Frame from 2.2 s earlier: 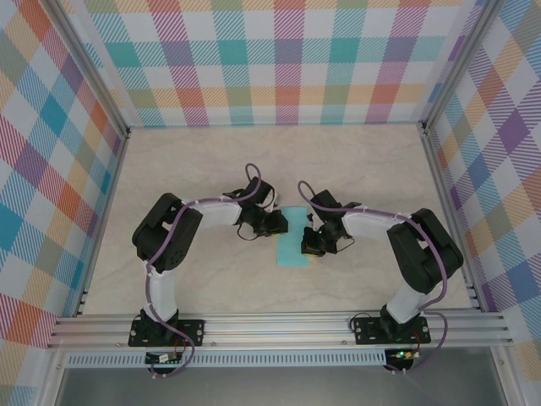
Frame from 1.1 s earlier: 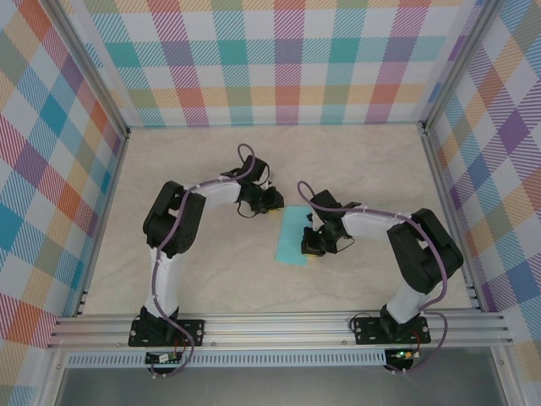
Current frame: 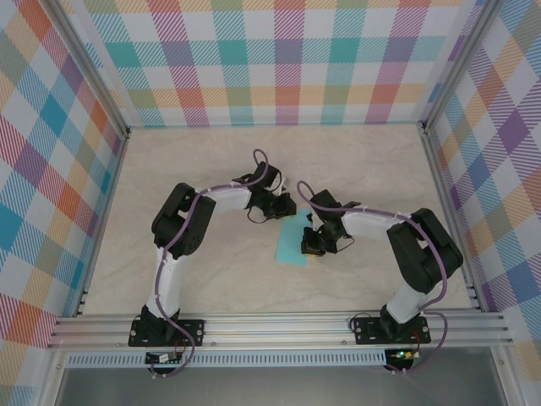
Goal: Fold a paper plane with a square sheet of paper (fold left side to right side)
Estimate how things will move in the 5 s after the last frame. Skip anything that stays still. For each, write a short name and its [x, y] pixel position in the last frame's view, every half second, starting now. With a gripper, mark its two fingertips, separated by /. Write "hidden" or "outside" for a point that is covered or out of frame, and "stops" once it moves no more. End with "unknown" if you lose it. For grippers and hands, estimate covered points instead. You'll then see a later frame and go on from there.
robot's left gripper: [292, 214]/[295, 213] [288, 205]/[290, 204] [265, 191]/[271, 188] [281, 235]/[286, 234] [285, 247]/[289, 246] [275, 243]/[284, 242] [274, 251]/[293, 263] [295, 250]/[317, 269] [292, 247]/[311, 265] [298, 252]/[305, 259] [301, 255]/[303, 257]
robot's right gripper: [306, 254]/[306, 254] [306, 254]/[306, 254] [308, 252]/[313, 253] [308, 222]/[331, 224] [309, 229]/[323, 238] [301, 227]/[311, 234] [300, 222]/[305, 226] [300, 221]/[305, 225] [299, 223]/[305, 226] [300, 222]/[307, 226] [301, 205]/[314, 211]

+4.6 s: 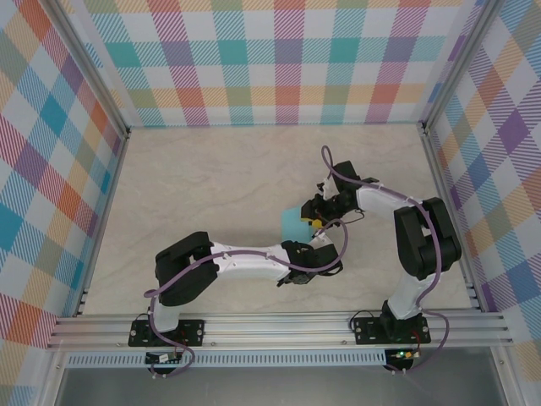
robot's left gripper: [299, 253]/[304, 258] [301, 255]/[303, 257] [300, 254]/[301, 256] [292, 252]/[293, 252] [291, 248]/[293, 249] [285, 247]/[287, 247] stops
robot's right gripper: [300, 219]/[307, 223] [308, 195]/[323, 203] [337, 219]/[343, 223] [321, 249]/[321, 249] [309, 259]/[309, 259] stops

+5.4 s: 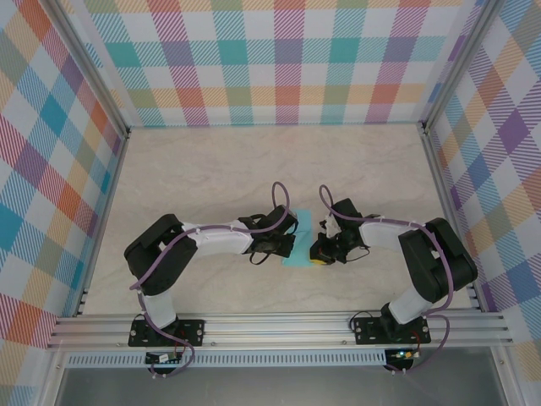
robot's left gripper: [285, 244]/[286, 244] [285, 245]/[286, 245] [285, 245]/[286, 245] [285, 245]/[286, 246] [285, 245]/[286, 246] [285, 245]/[287, 246] [281, 237]/[290, 241] [290, 253]/[297, 255] [288, 258]/[294, 259] [286, 260]/[287, 260] [287, 260]/[287, 260]
robot's right gripper: [310, 260]/[311, 260] [310, 260]/[311, 260] [311, 247]/[311, 247] [297, 235]/[297, 235] [295, 238]/[295, 238] [299, 242]/[299, 242] [299, 242]/[299, 242] [299, 242]/[299, 242] [299, 242]/[300, 242] [300, 243]/[300, 243] [297, 238]/[297, 238]

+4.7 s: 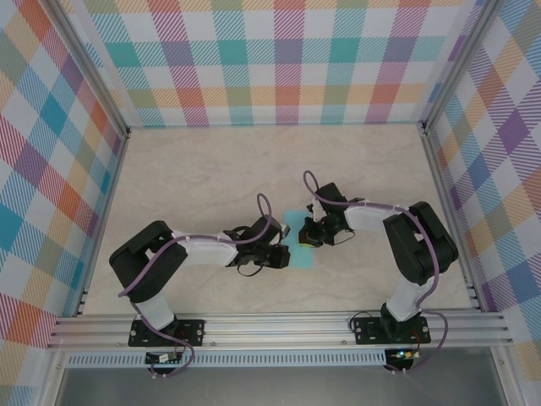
robot's left gripper: [286, 260]/[287, 260] [287, 261]/[287, 261] [287, 261]/[287, 261] [287, 261]/[287, 261] [287, 261]/[287, 261] [286, 261]/[286, 261] [284, 262]/[284, 262] [284, 262]/[284, 262] [278, 267]/[278, 267] [267, 267]/[272, 268] [271, 243]/[283, 242]
robot's right gripper: [300, 243]/[300, 243] [291, 247]/[291, 247] [291, 252]/[292, 252] [293, 252]/[293, 252] [302, 246]/[303, 246] [313, 238]/[313, 238] [309, 232]/[309, 232] [299, 244]/[299, 244] [300, 244]/[300, 244] [297, 240]/[304, 241] [304, 224]/[328, 224]

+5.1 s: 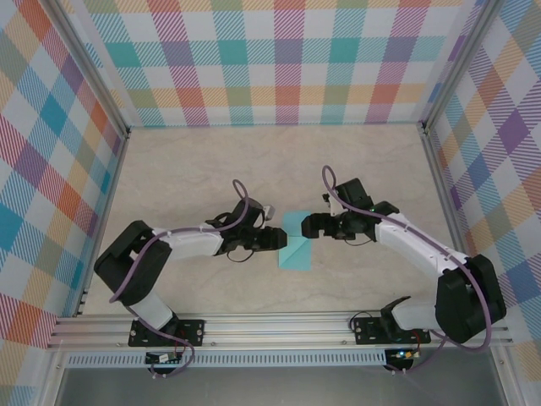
light blue paper sheet: [295, 240] [295, 240] [301, 215] [310, 174] [313, 152] [305, 157] [289, 189] [277, 210] [265, 228] [270, 232] [271, 233]
robot's left gripper: [275, 243]/[286, 241] [279, 243]/[281, 243] [271, 237]/[284, 236] [257, 193]/[270, 185] [285, 175]/[290, 174] [292, 177]/[294, 177] [280, 196]/[280, 196] [255, 233]/[255, 233] [267, 238]/[267, 238] [276, 236]/[296, 243] [235, 228]/[263, 221]
robot's right gripper: [304, 231]/[329, 231] [294, 240]/[310, 245] [292, 240]/[293, 241] [319, 182]/[319, 183] [308, 163]/[308, 163] [303, 168]/[303, 167] [311, 178]/[328, 176] [347, 214]/[379, 218] [361, 215]/[395, 219] [364, 218]/[399, 221] [307, 216]/[325, 220]

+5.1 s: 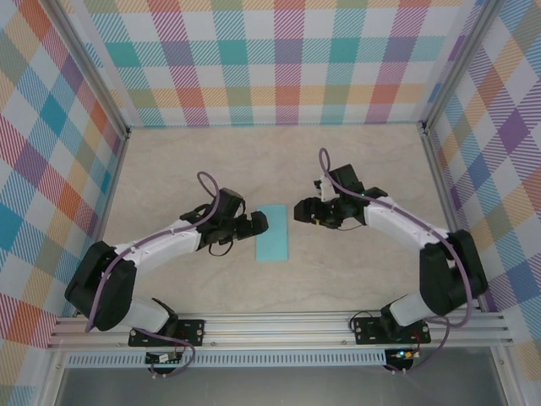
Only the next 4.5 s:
robot's left gripper: [237, 232]/[263, 224] [248, 229]/[270, 219] [251, 237]/[272, 227] [254, 238]/[271, 229] [263, 236]/[271, 231] [266, 234]/[267, 234] [266, 235]/[266, 235] stops
robot's right gripper: [296, 217]/[312, 221] [270, 203]/[284, 208] [270, 207]/[285, 212] [270, 208]/[286, 212] [270, 208]/[286, 212] [267, 201]/[289, 205] [279, 223]/[302, 215] [269, 278]/[285, 254] [266, 266]/[273, 251] [268, 253]/[271, 249]

